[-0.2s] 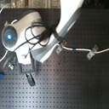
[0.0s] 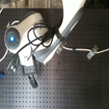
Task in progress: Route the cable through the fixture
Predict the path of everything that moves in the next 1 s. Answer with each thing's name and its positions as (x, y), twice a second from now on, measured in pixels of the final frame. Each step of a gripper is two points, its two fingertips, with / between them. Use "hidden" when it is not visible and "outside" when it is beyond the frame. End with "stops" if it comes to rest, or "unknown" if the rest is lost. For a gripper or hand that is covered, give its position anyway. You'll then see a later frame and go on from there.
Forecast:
robot gripper: (28, 47)/(29, 49) (27, 52)/(28, 53) (28, 53)/(29, 54)

